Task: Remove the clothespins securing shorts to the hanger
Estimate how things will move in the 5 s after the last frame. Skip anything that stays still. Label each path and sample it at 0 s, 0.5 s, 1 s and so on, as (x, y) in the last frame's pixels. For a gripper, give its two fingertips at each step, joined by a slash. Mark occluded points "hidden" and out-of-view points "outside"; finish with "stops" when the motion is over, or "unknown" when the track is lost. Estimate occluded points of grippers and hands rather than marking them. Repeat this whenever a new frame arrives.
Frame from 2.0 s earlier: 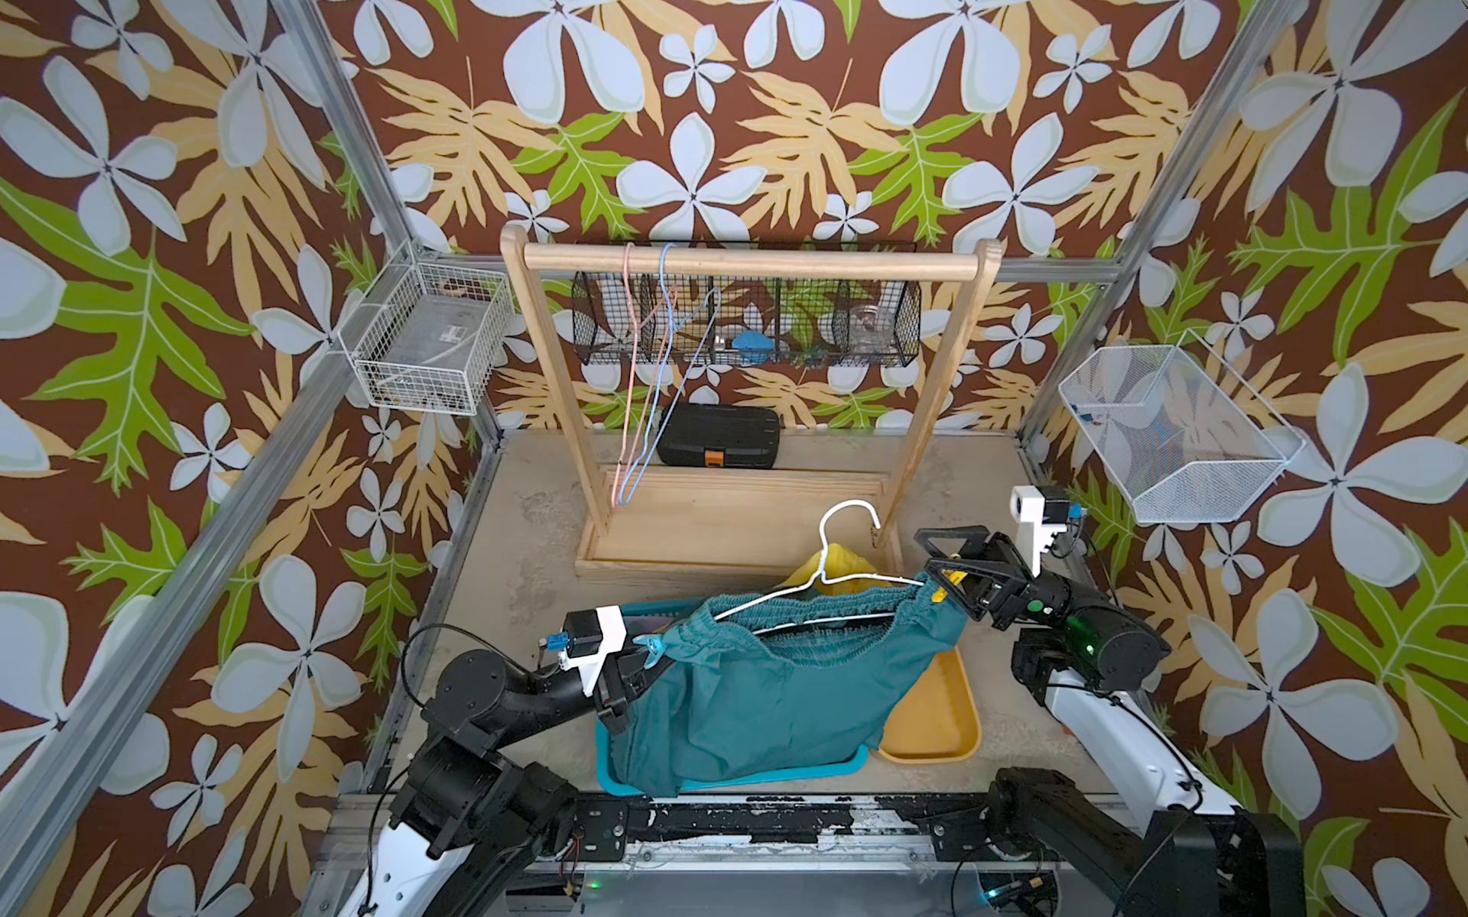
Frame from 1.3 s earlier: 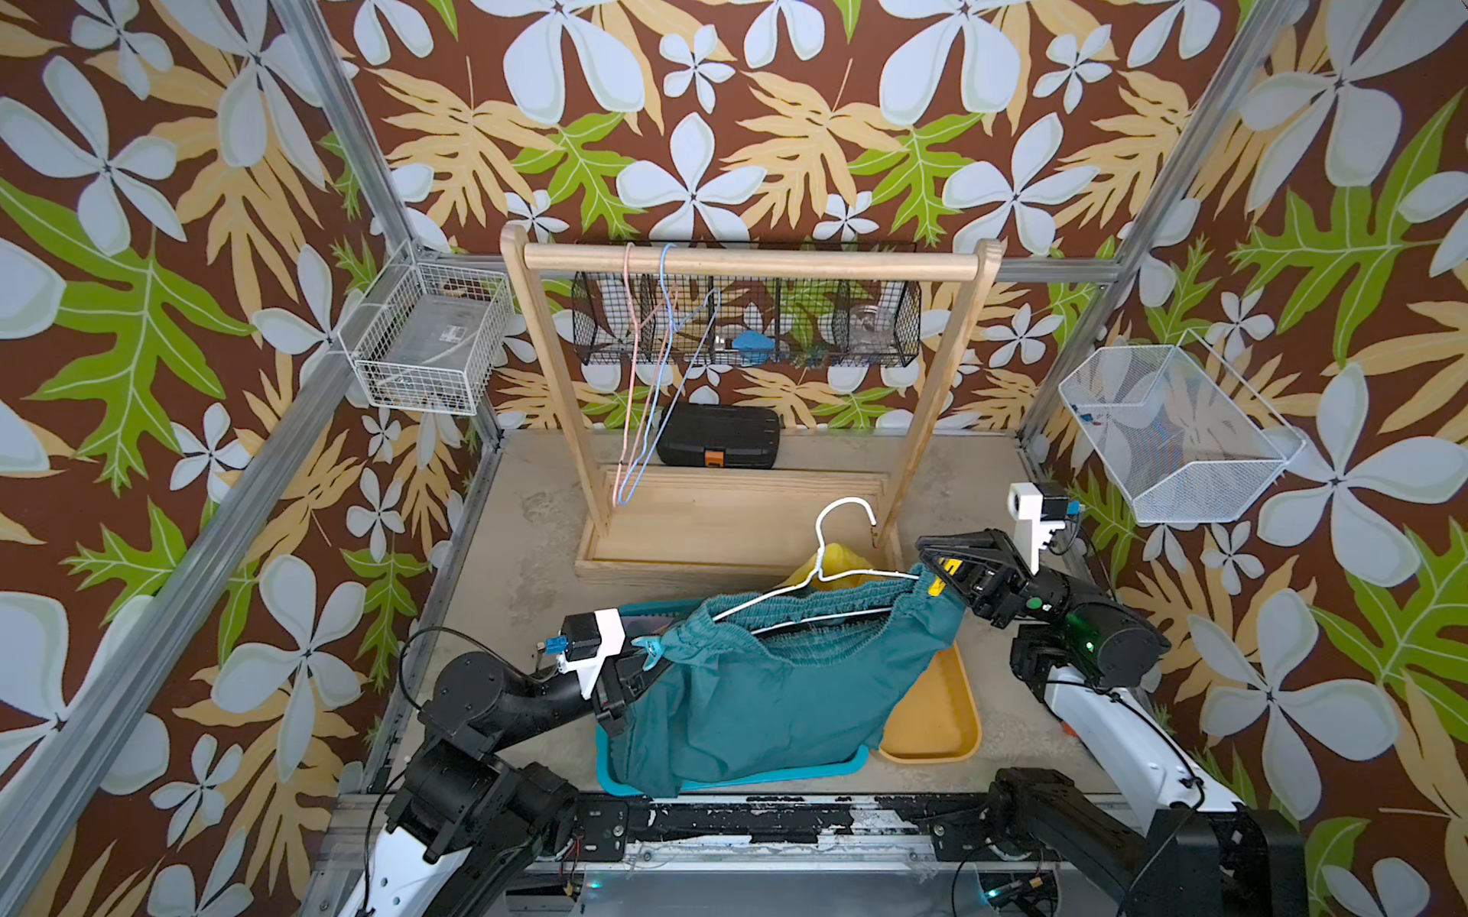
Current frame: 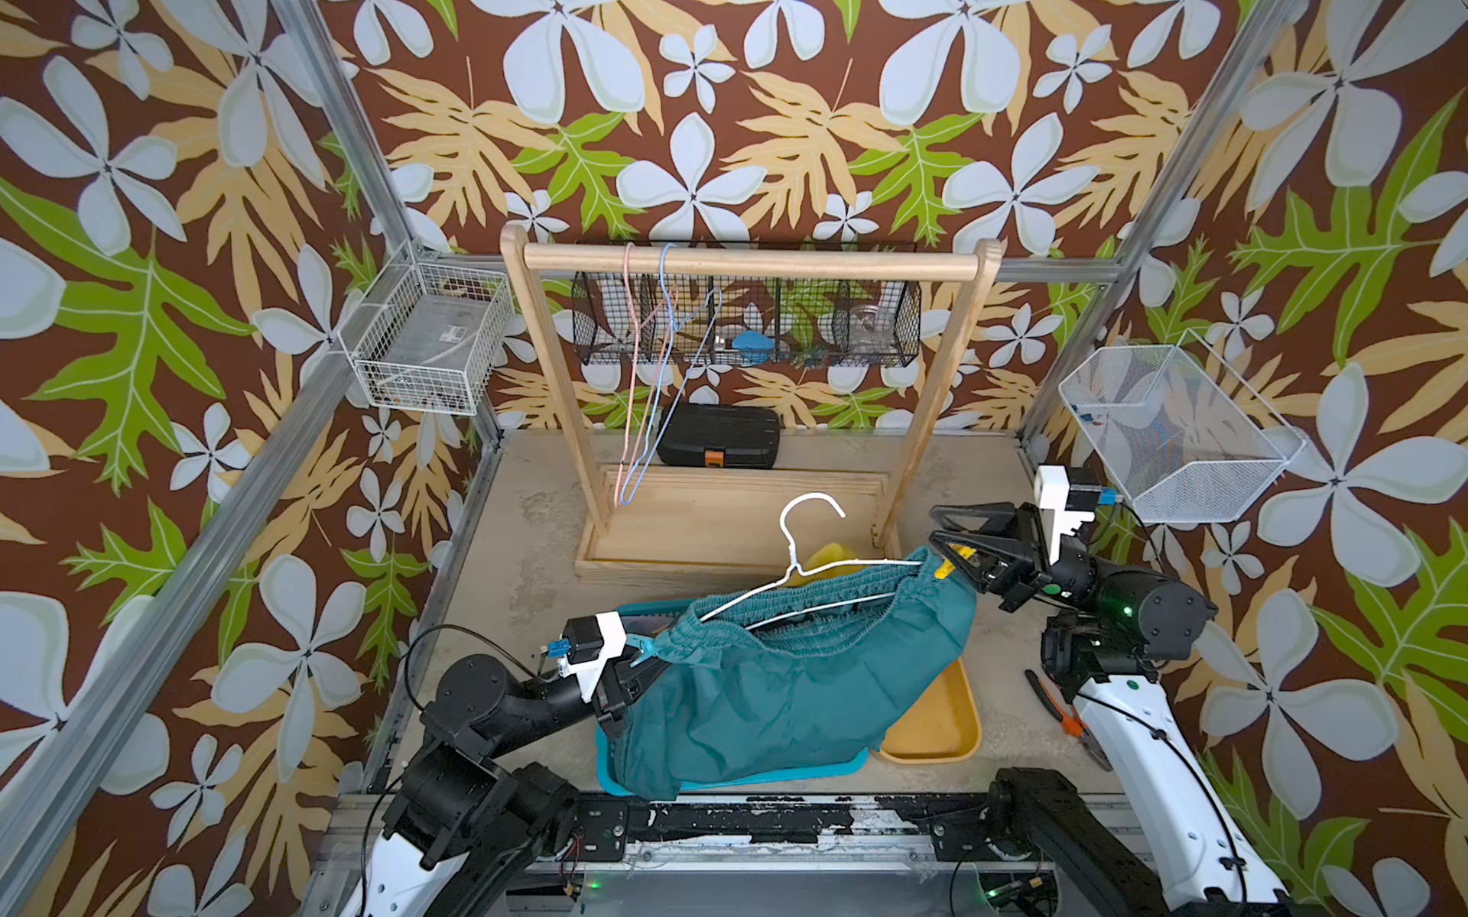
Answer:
teal shorts: (778, 672) (773, 676) (771, 676) (771, 676) (773, 672) (775, 663) (773, 659) (764, 637) (752, 610) stops
white wire hanger: (801, 578) (798, 580) (796, 580) (799, 579) (797, 573) (786, 564) (771, 558) (741, 531) (707, 497) (713, 500) (720, 502)
yellow clothespin: (952, 562) (940, 566) (934, 562) (932, 562) (936, 550) (948, 526) (963, 512) (965, 541) (963, 580) (933, 623) hidden
light blue clothespin: (640, 649) (633, 653) (631, 653) (632, 652) (634, 650) (631, 648) (621, 647) (600, 635) (576, 621) stops
robot's left gripper: (684, 643)/(686, 646) (676, 643)/(678, 647) (674, 645)/(676, 649) (673, 640)/(675, 644) (678, 640)/(679, 644) (679, 645)/(680, 649) (665, 638)/(667, 641) (627, 604)/(630, 607) stops
robot's right gripper: (934, 535)/(934, 513) (928, 540)/(934, 500) (931, 531)/(934, 507) (932, 531)/(931, 527) (940, 522)/(940, 518) (954, 490)/(956, 487) (978, 477)/(980, 474) (996, 494)/(999, 493) (977, 549)/(980, 549) (945, 590)/(947, 590) (914, 624)/(917, 624)

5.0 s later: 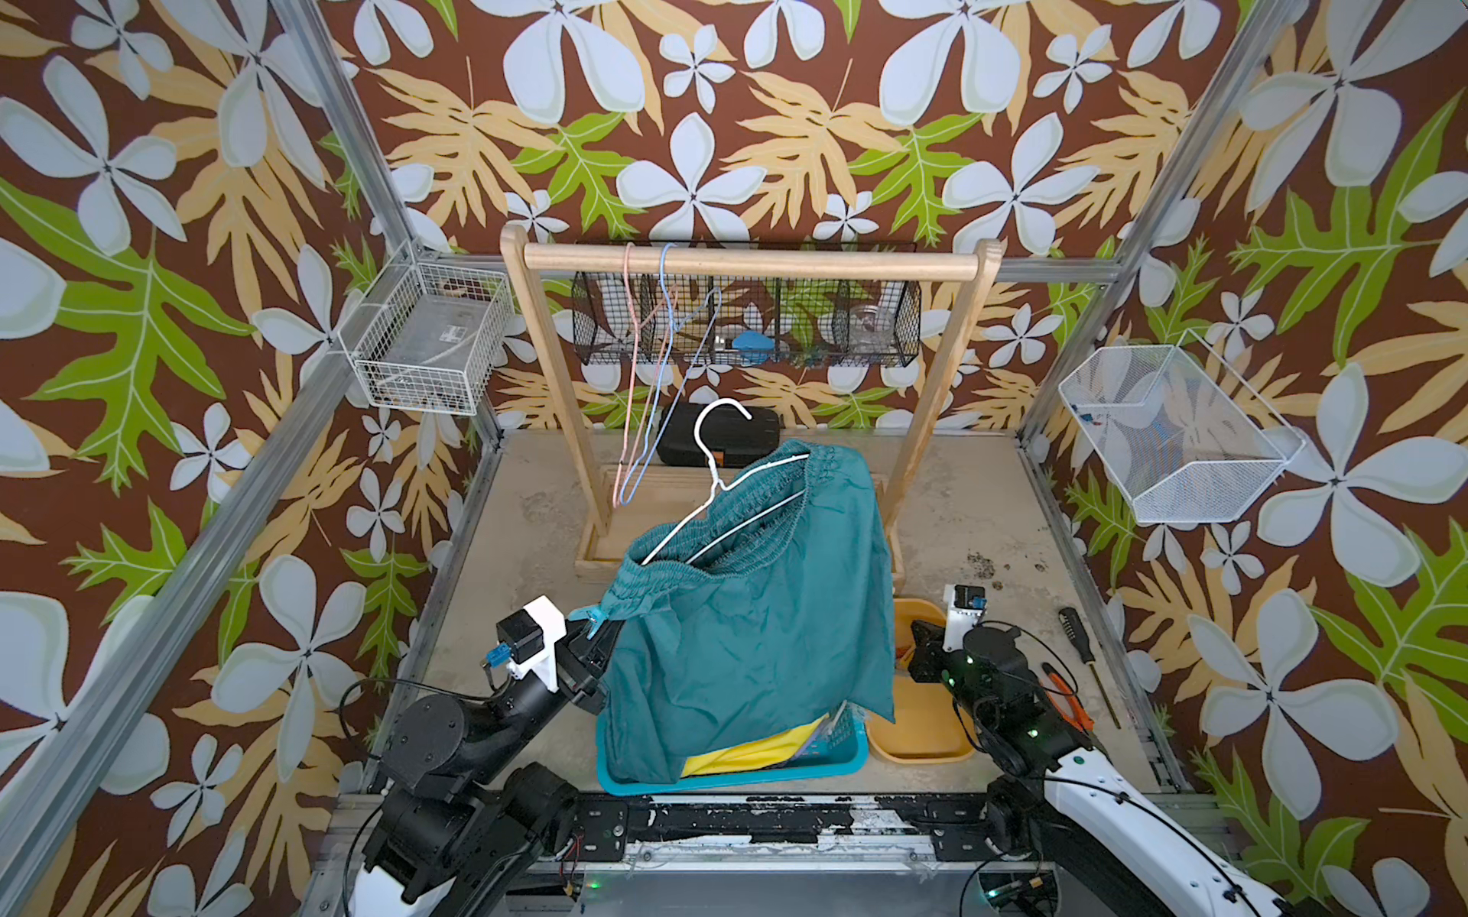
teal shorts: (755, 614) (755, 617) (762, 635) (762, 635) (762, 636) (762, 637) (763, 647) (760, 660) (756, 671) (752, 679) (749, 686)
white wire hanger: (720, 502) (723, 504) (757, 520) (768, 515) (767, 516) (766, 519) (771, 536) (789, 562) (802, 584) (797, 592) (793, 601)
light blue clothespin: (587, 619) (590, 619) (622, 612) (627, 604) (626, 607) (626, 608) (628, 601) (635, 592) (639, 588) (636, 605) (633, 622)
robot's left gripper: (628, 597)/(631, 599) (631, 597)/(634, 599) (659, 602)/(661, 604) (669, 596)/(671, 599) (665, 599)/(667, 602) (666, 598)/(668, 601) (657, 589)/(677, 615) (633, 577)/(679, 650) (615, 566)/(666, 638) (649, 608)/(674, 669) (670, 646)/(672, 650)
robot's right gripper: (914, 624)/(917, 624) (909, 591)/(941, 592) (923, 549)/(946, 527) (858, 543)/(880, 510) (799, 515)/(829, 482) (751, 504)/(776, 475) (741, 500)/(745, 494) (780, 534)/(783, 528) (783, 566)/(783, 561) (790, 603)/(790, 597) (784, 607)/(784, 601)

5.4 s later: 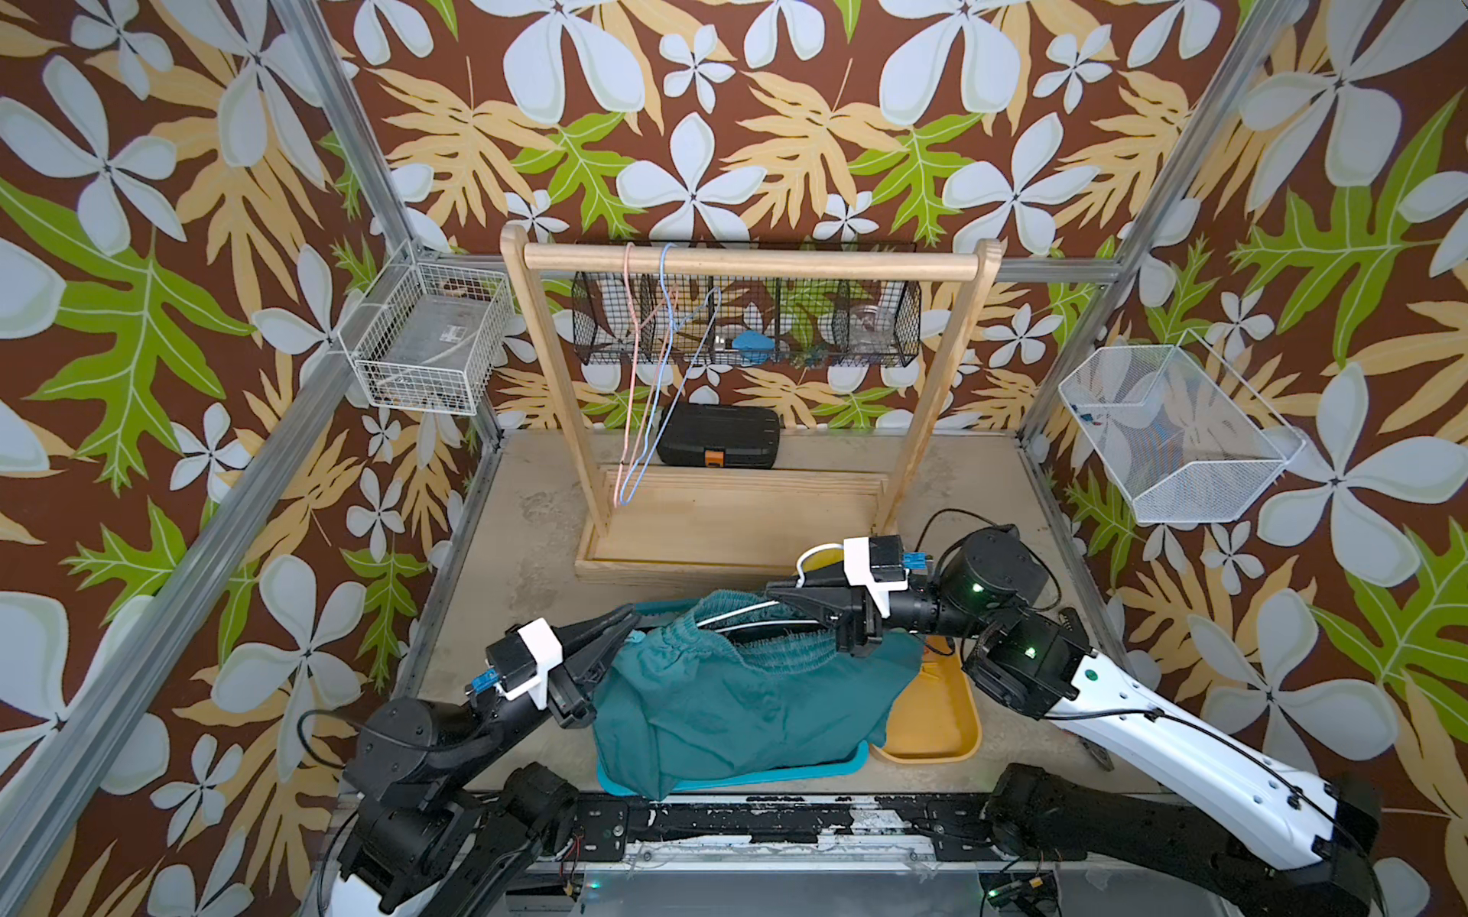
white wire hanger: (789, 608) (770, 597) (756, 589) (763, 586) stops
light blue clothespin: (631, 635) (623, 613) (628, 601) (672, 618) (694, 619) (751, 644) (778, 641) (796, 636) (804, 626) (915, 596) (952, 605)
robot's left gripper: (634, 606)/(639, 612) (571, 558)/(577, 561) (630, 568)/(634, 572) (668, 587)/(671, 591) (685, 578)/(688, 581) (760, 609)/(762, 614) (798, 610)/(800, 614) (809, 609)/(812, 620) (776, 575)/(801, 628) (684, 559)/(724, 592) (686, 560)/(730, 592)
robot's right gripper: (768, 593)/(769, 588) (711, 579)/(711, 575) (733, 587)/(735, 585) (738, 595)/(756, 568) (794, 605)/(817, 570) (793, 653)/(799, 608) (790, 667)/(789, 622) (788, 650)/(788, 641) (794, 648)/(794, 637) (902, 607)/(911, 603) (942, 613)/(951, 615)

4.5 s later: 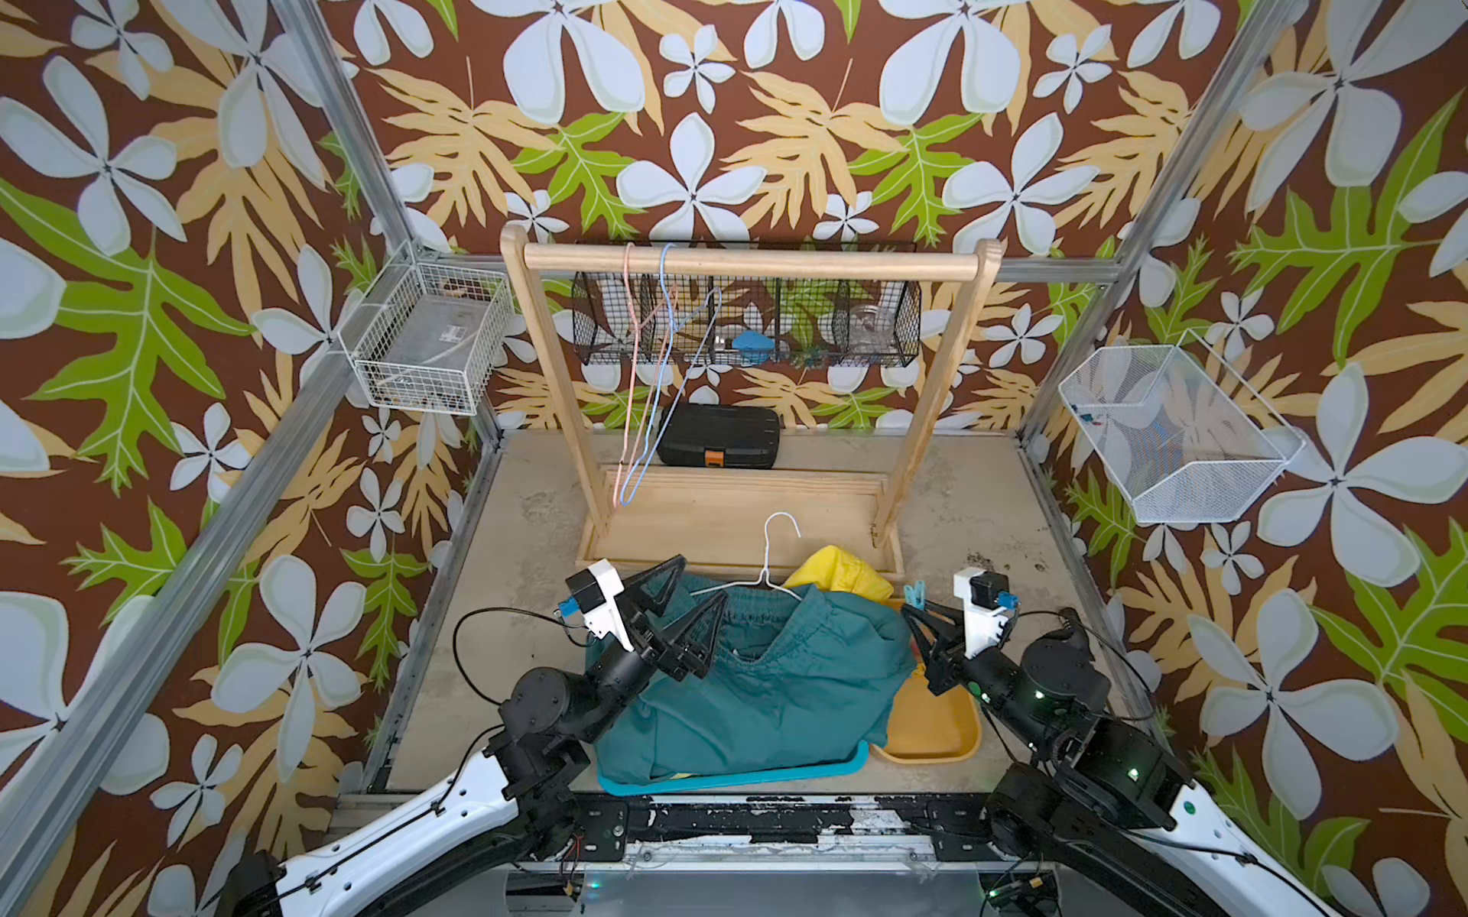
white wire hanger: (768, 585) (768, 585) (768, 585) (768, 585) (768, 585) (768, 585) (768, 585) (759, 578) (728, 561) (696, 545) (688, 539)
light blue clothespin: (915, 596) (952, 605) hidden hidden hidden hidden hidden hidden hidden hidden hidden
robot's left gripper: (684, 559)/(724, 592) (686, 560)/(730, 592) (694, 562)/(740, 592) (698, 562)/(746, 591) (731, 531)/(792, 555) (732, 531)/(782, 549) (750, 558)/(786, 571) (761, 541)/(766, 543) (691, 488)/(695, 489) (691, 480)/(696, 481) (703, 489)/(707, 491)
robot's right gripper: (902, 607)/(911, 603) (942, 613)/(951, 615) (919, 635)/(926, 637) (909, 633)/(936, 639) (936, 599)/(963, 601) (932, 592)/(958, 587) (925, 595)/(949, 589) (924, 596)/(948, 587) (881, 595)/(917, 566) (801, 595)/(855, 550) (763, 583)/(821, 540)

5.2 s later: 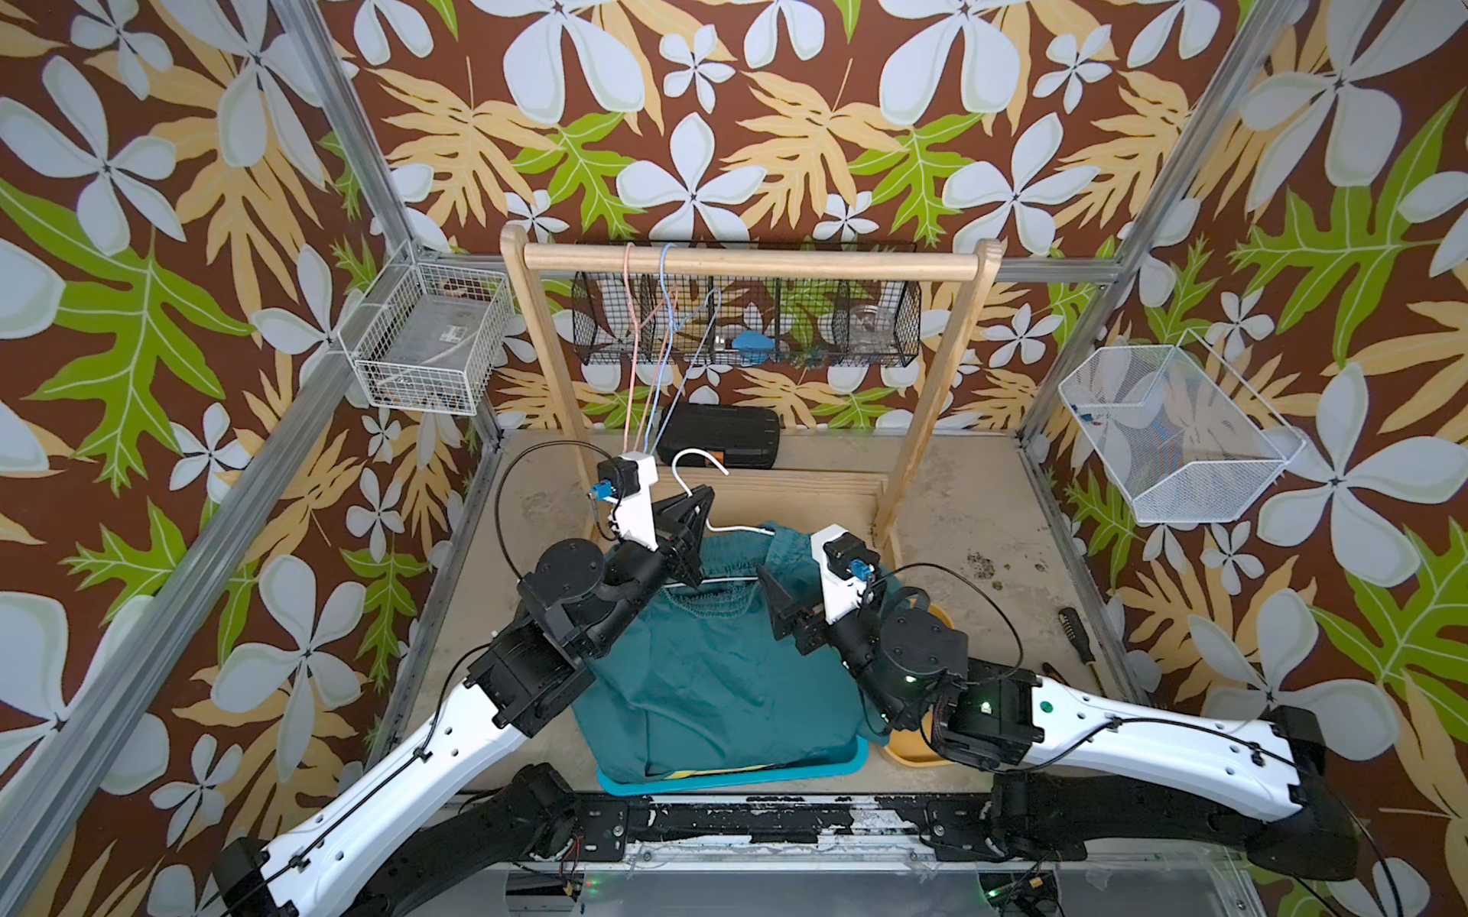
teal shorts: (734, 653) (734, 646) (734, 652) (734, 655) (734, 653) (738, 652) (739, 654) (736, 657) (736, 656) (752, 649) (766, 651)
white wire hanger: (690, 539) (693, 546) (698, 551) (701, 556) (700, 559) (705, 565) (709, 570) (709, 573) (711, 573) (732, 580) (748, 591)
robot's left gripper: (706, 490)/(710, 491) (711, 495)/(715, 496) (710, 502)/(713, 504) (718, 503)/(721, 505) (718, 510)/(722, 512) (723, 521)/(726, 524) (731, 524)/(734, 527) (734, 527)/(737, 530) (735, 533)/(738, 536) (732, 540)/(735, 544) (719, 579)/(722, 584)
robot's right gripper: (759, 567)/(820, 536) (816, 525)/(818, 524) (855, 537)/(860, 535) (777, 578)/(811, 555) (778, 551)/(809, 541) (852, 518)/(855, 518) (849, 536)/(871, 529) (783, 566)/(828, 547) (789, 553)/(815, 547) (871, 532)/(875, 532) (892, 530)/(896, 529)

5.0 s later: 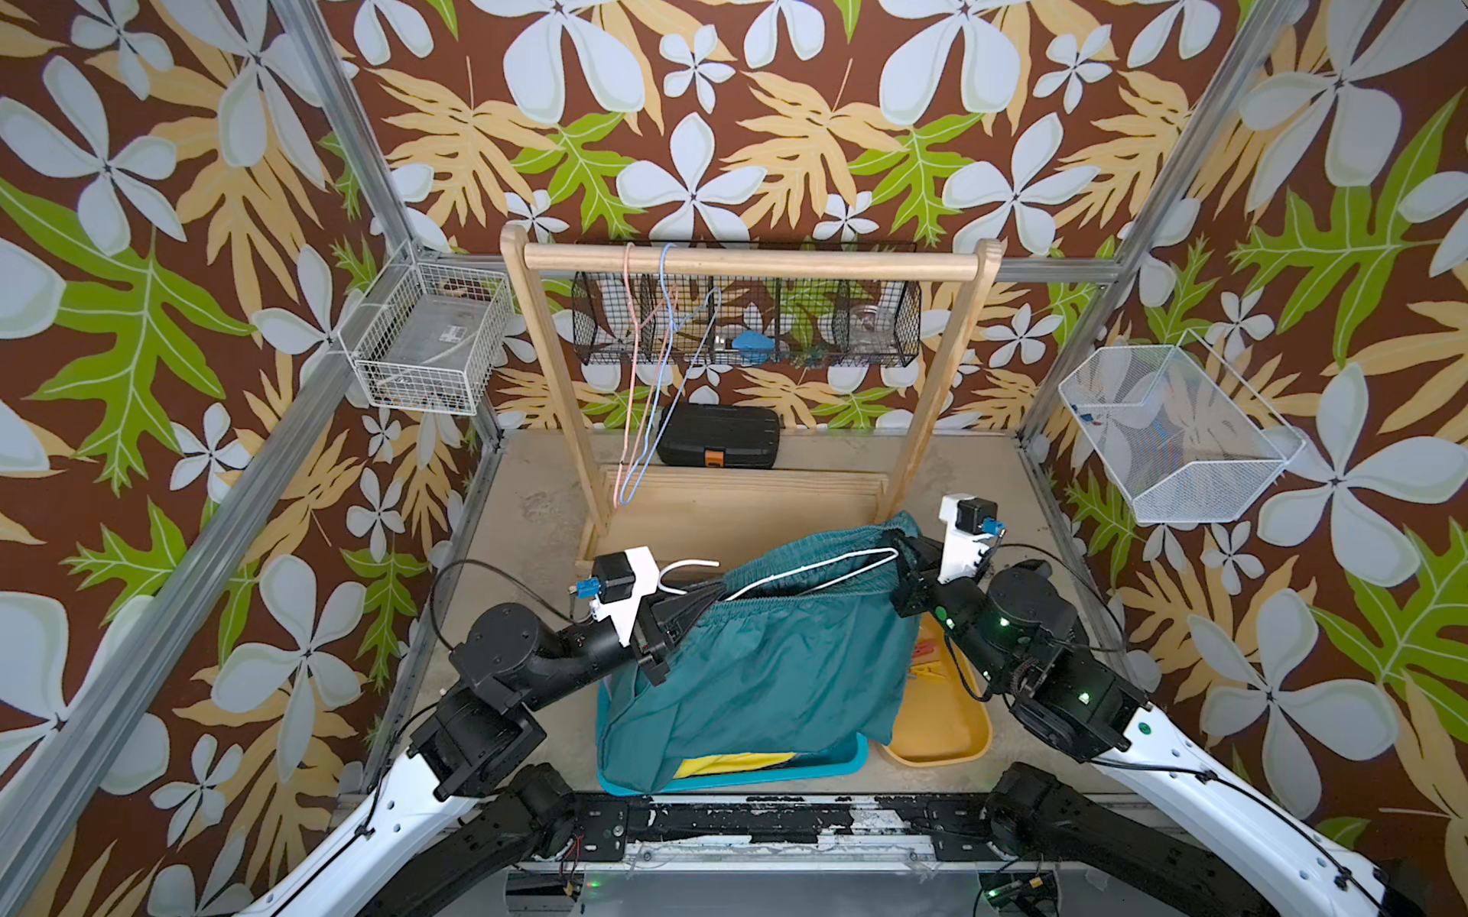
teal shorts: (766, 651) (749, 676) stops
white wire hanger: (748, 591) (752, 590) (747, 619) (751, 630) (748, 628) (747, 630) (746, 626) (778, 612) (860, 580) (895, 537) (865, 527)
robot's left gripper: (719, 579)/(722, 584) (721, 573)/(724, 578) (772, 592)/(773, 596) (768, 613)/(769, 618) (763, 608)/(764, 612) (748, 568)/(772, 629) (678, 575)/(723, 615) (676, 597)/(700, 611) (678, 605)/(704, 620) (715, 624)/(759, 658) (659, 536)/(719, 581)
robot's right gripper: (892, 530)/(896, 529) (912, 561)/(948, 530) (838, 627)/(854, 570) (807, 661)/(807, 608) (799, 662)/(800, 625) (792, 647)/(792, 644) (804, 643)/(804, 640) (838, 633)/(838, 630) (926, 626)/(927, 623) (952, 571)/(955, 569) (880, 532)/(882, 530)

